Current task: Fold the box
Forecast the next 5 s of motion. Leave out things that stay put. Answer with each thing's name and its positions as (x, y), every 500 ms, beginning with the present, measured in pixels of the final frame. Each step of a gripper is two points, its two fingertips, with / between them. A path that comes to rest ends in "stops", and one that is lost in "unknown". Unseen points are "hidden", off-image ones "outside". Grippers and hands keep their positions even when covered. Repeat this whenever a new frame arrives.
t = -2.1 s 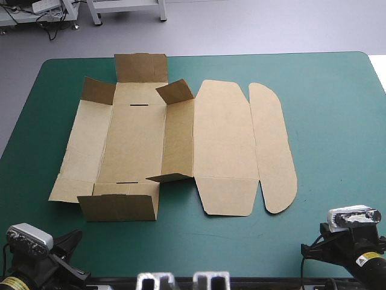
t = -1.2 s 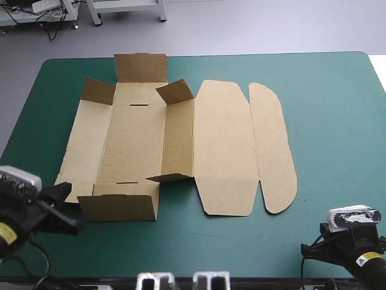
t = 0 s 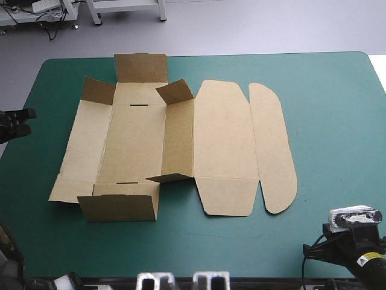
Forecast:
brown cardboard box: (175, 140) (175, 140) (176, 140) (182, 139) (198, 137) (219, 138) (231, 162) (228, 178) (224, 192) (225, 194) (226, 195)
left gripper: (34, 112)/(30, 130) (56, 121)/(60, 132) (78, 143)/(75, 149) (96, 159)/(89, 161) (109, 149)/(106, 150) (133, 118)/(130, 119) (161, 92)/(158, 89) (179, 103)/(178, 100) (193, 115)/(193, 111) (188, 118)/(188, 114) (189, 122)/(189, 118)
right gripper: (323, 225)/(327, 224) (324, 226)/(328, 224) (324, 227)/(328, 225) (323, 227)/(328, 225) (323, 227)/(327, 225) (322, 227)/(326, 225) (322, 227)/(326, 225) (333, 187)/(337, 184) (342, 141)/(345, 136) (331, 78)/(334, 73) (303, 80)/(305, 75)

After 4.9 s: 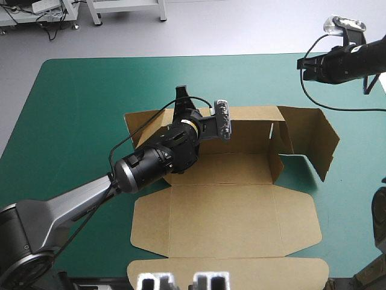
left gripper: (189, 122)/(189, 118) (190, 122)/(190, 117) (191, 122)/(191, 118) (195, 120)/(195, 115) stops
right gripper: (303, 76)/(305, 71) (301, 100)/(302, 96) (300, 124)/(302, 120) (295, 136)/(295, 132) (293, 142)/(293, 138) (295, 143)/(295, 139) (313, 121)/(315, 115) (319, 102)/(321, 97) (310, 105)/(312, 100) (300, 121)/(301, 116) (296, 137)/(296, 133)

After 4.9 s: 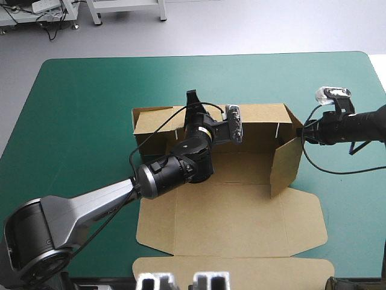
brown cardboard box: (226, 195) (226, 195) (226, 195) (226, 194) (230, 192) (237, 191) (238, 190) (238, 189) (236, 188) (236, 188) (232, 186)
left gripper: (197, 120)/(197, 115) (197, 120)/(197, 115) (197, 119)/(197, 115) (198, 119)/(198, 114) (199, 118)/(199, 114) (201, 118)/(201, 114) (206, 122)/(205, 110) (216, 117)/(214, 98) (227, 95)/(225, 76) (156, 72)/(162, 62) (98, 63)/(109, 61)
right gripper: (297, 134)/(297, 130) (294, 146)/(294, 142) (288, 155)/(288, 151) (280, 154)/(280, 149) (281, 144)/(284, 142) (284, 132)/(291, 135) (284, 129)/(292, 132) (285, 129)/(291, 132) (285, 128)/(291, 131) (286, 126)/(291, 129) (282, 124)/(286, 126)

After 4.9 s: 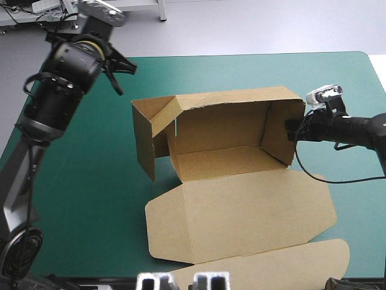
brown cardboard box: (235, 187) (223, 183) (210, 178) (206, 173) (207, 172) (208, 172) (210, 171) (212, 169) (217, 161) (222, 154) (222, 149)
left gripper: (104, 55)/(115, 52) (82, 87)/(91, 87) (60, 119)/(67, 122) (54, 123)/(60, 126) (46, 128)/(54, 131) (50, 136)/(57, 139) (54, 144)/(61, 148) (61, 147)/(69, 152) (78, 133)/(91, 141) (95, 120)/(111, 131) (114, 123)/(119, 130)
right gripper: (286, 124)/(291, 127) (269, 121)/(274, 122) (252, 118)/(256, 118) (257, 104)/(263, 103) (265, 90)/(272, 86) (259, 96)/(265, 93) (253, 102)/(258, 100) (251, 105)/(256, 104) (264, 95)/(269, 94) (276, 86)/(281, 85) (278, 81)/(283, 80)

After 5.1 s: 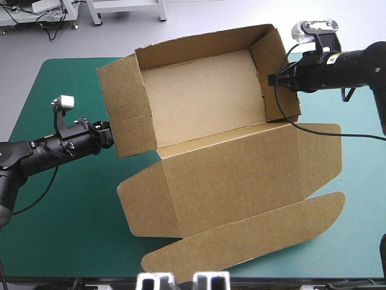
brown cardboard box: (221, 148) (223, 151) (214, 152) (204, 154) (190, 164) (177, 173) (178, 182) (192, 190) (195, 186) (191, 189) (189, 191)
left gripper: (118, 123)/(121, 129) (134, 116)/(135, 122) (136, 116)/(138, 123) (135, 117)/(138, 124) (122, 118)/(128, 121) (110, 119)/(117, 119) (116, 124)/(123, 123) (138, 132)/(142, 132) (144, 131)/(148, 132) (143, 133)/(153, 135) (139, 126)/(154, 124)
right gripper: (278, 80)/(283, 79) (273, 88)/(279, 87) (263, 89)/(268, 88) (252, 92)/(258, 91) (243, 102)/(248, 101) (233, 111)/(238, 111) (232, 121)/(237, 121) (238, 130)/(243, 129) (238, 129)/(242, 129) (238, 127)/(249, 125) (238, 118)/(253, 115)

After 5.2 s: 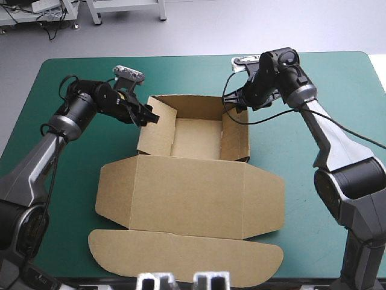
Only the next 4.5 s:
brown cardboard box: (189, 191) (189, 191) (189, 191) (190, 191) (248, 176) (317, 168) stops
left gripper: (136, 120)/(152, 115) (97, 87)/(114, 89) (64, 158)/(75, 160) (60, 223)/(67, 226) (69, 231)/(74, 234) (69, 229)/(74, 232) (71, 227)/(75, 229) (76, 226)/(80, 228) (78, 226)/(83, 228) (79, 229)/(84, 232)
right gripper: (237, 112)/(254, 109) (241, 95)/(262, 95) (241, 118)/(258, 117) (236, 128)/(247, 127) (294, 115)/(299, 115) (382, 114)/(385, 116) (372, 120)/(381, 121) (351, 161)/(363, 156) (344, 219)/(356, 214) (347, 230)/(358, 228)

